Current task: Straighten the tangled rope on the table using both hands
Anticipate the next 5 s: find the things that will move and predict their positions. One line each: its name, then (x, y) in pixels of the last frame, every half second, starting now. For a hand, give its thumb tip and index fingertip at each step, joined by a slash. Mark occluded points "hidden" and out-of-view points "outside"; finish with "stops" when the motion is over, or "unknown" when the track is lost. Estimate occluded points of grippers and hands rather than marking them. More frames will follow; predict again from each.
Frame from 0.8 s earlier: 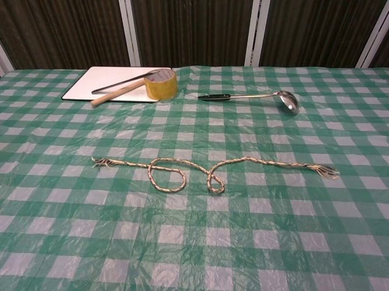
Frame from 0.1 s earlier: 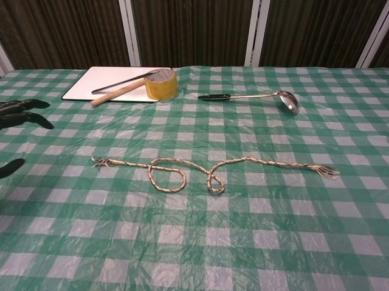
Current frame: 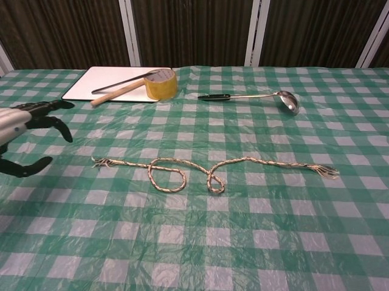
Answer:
braided beige rope: (208, 172) (208, 172) (208, 172) (207, 172) (205, 172) (201, 171) (195, 170) stops
left robot hand: (52, 158)/(71, 141) (87, 165)/(99, 152) (109, 168)/(116, 159) (111, 165)/(114, 160) (107, 164)/(106, 160) (96, 161)/(95, 158) (85, 158)/(83, 155) (82, 159)/(80, 157) (83, 159)/(82, 157) (83, 158)/(82, 155) (72, 154)/(72, 151)
right robot hand: outside outside outside outside outside outside (343, 159)/(320, 135) (320, 166)/(307, 152) (310, 169)/(305, 162) (312, 169)/(311, 164) (321, 163)/(322, 159)

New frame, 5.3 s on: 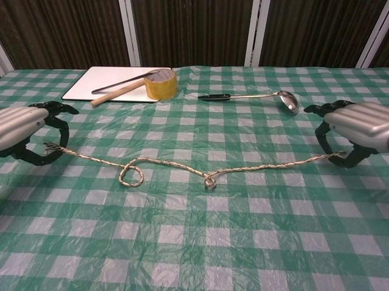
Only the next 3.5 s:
braided beige rope: (194, 170) (202, 164) (214, 164) (225, 165) (230, 165) stops
left robot hand: (62, 151)/(62, 148) (31, 149)/(30, 146) (13, 154)/(16, 149) (20, 155)/(19, 153) (13, 152)/(11, 151) (8, 149)/(6, 144) (1, 141)/(0, 130) outside
right robot hand: (329, 158)/(330, 154) (382, 146)/(384, 142) outside outside outside outside outside outside

